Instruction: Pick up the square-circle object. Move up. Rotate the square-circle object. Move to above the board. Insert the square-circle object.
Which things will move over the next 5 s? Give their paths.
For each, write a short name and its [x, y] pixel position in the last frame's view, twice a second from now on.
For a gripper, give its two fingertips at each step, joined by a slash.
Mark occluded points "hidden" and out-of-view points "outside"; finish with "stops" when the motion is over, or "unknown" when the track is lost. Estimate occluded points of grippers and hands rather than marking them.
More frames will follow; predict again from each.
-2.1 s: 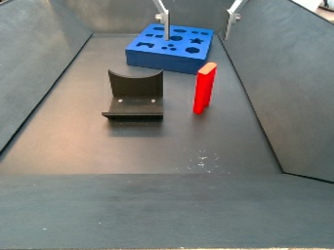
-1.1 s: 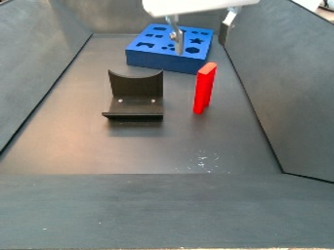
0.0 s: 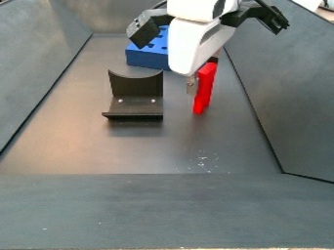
red two-pronged square-circle block: [205, 88] [204, 87] [203, 86] [204, 78] [205, 65] [213, 40] [217, 20] [219, 9] stops
gripper: [193, 92]/[209, 73] [198, 86]/[205, 78] [198, 86]/[205, 78] [195, 83]/[203, 75] [199, 62]/[207, 54] [206, 35]/[215, 28] outside [212, 1]/outside outside stops

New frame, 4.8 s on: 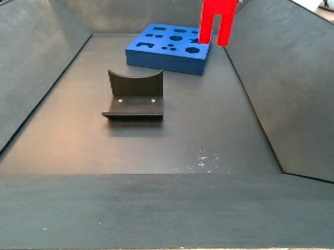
red two-pronged square-circle block: [218, 9] [216, 9] [215, 9] [215, 9] [214, 9] [214, 8] [215, 7] [216, 6] [217, 6] [219, 8] [214, 43]
gripper: outside/[231, 0] outside/[230, 1] outside/[228, 1] outside/[225, 2] outside/[221, 2] outside/[218, 2] outside/[214, 1] outside/[211, 0] outside [231, 4]/[209, 4] [224, 37]/[205, 37]

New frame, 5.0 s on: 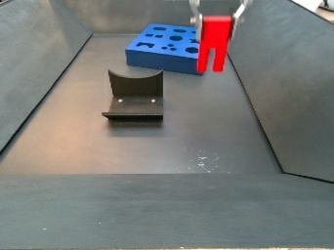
red two-pronged square-circle block: [214, 43] [210, 67] [207, 82] stops
gripper: [224, 37]/[205, 37] [219, 64]/[201, 64] [215, 78]/[199, 79] [225, 78]/[188, 79] [230, 56]/[190, 56] [230, 50]/[193, 54] [226, 48]/[197, 58] [220, 46]/[203, 60] [214, 44]/[210, 62] [207, 44]/[218, 62] [201, 45]/[225, 61]

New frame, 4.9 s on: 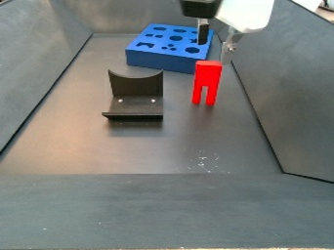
red two-pronged square-circle block: [207, 82] [207, 82] [207, 82] [207, 82] [207, 82] [207, 82] [211, 71] [216, 50] [222, 22] [227, 0] hidden
gripper: [202, 45]/[223, 61] [197, 46]/[229, 60] [193, 48]/[232, 57] [191, 51]/[233, 54] [192, 55]/[233, 55] [191, 77]/[228, 77] [201, 78]/[218, 78] [206, 53]/[224, 52] [211, 21]/[232, 21] outside outside

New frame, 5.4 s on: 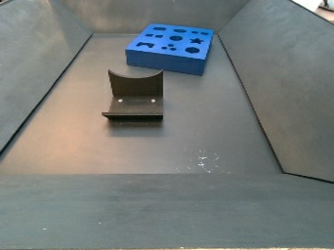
red two-pronged square-circle block: hidden hidden hidden hidden hidden hidden hidden [191, 2] [196, 6] [200, 11] [201, 12]
gripper: outside outside outside outside outside outside outside outside [190, 4]/[202, 4] [194, 8]/[205, 8] [194, 9]/[206, 9]

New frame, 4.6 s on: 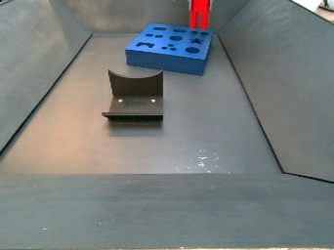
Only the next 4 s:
red two-pronged square-circle block: [200, 11] [201, 12] [201, 13] [200, 14] [199, 14] [202, 17] [204, 20] [208, 27] [208, 29]
blue board with shaped holes: [170, 48] [170, 48] [170, 48] [170, 48] [170, 48] [171, 48] [172, 49] [177, 51] [178, 51]
gripper: [194, 8]/[206, 9] [195, 9]/[206, 9] [194, 11]/[206, 11] [193, 11]/[205, 11] [192, 11]/[204, 11] [196, 15]/[208, 15] [197, 19]/[209, 19] [202, 26]/[214, 27] [204, 28]/[215, 28]

